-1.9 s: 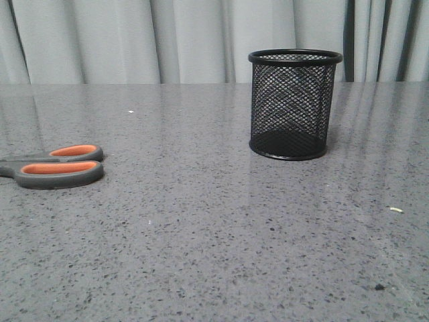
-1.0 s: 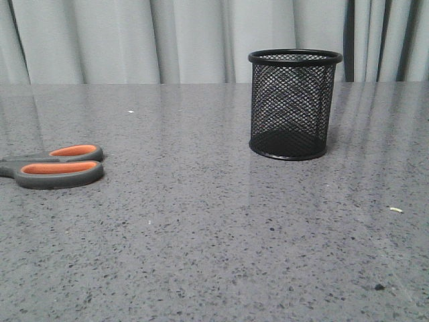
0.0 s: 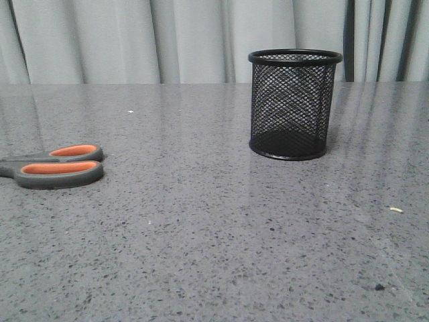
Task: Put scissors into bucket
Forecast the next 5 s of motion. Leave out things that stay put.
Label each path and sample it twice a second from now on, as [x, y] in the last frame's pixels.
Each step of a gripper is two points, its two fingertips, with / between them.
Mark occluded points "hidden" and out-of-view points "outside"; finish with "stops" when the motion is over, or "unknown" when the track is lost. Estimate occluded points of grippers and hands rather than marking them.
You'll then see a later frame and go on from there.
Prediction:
robot's left gripper: outside outside outside outside outside outside outside [6, 156]/outside [6, 160]/outside [21, 135]/[8, 142] outside

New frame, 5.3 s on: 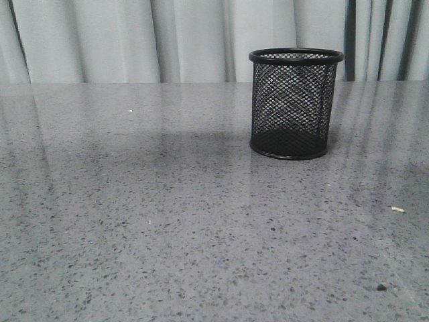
grey and orange scissors: hidden hidden hidden hidden hidden [321, 25] [328, 41] [329, 52] stops

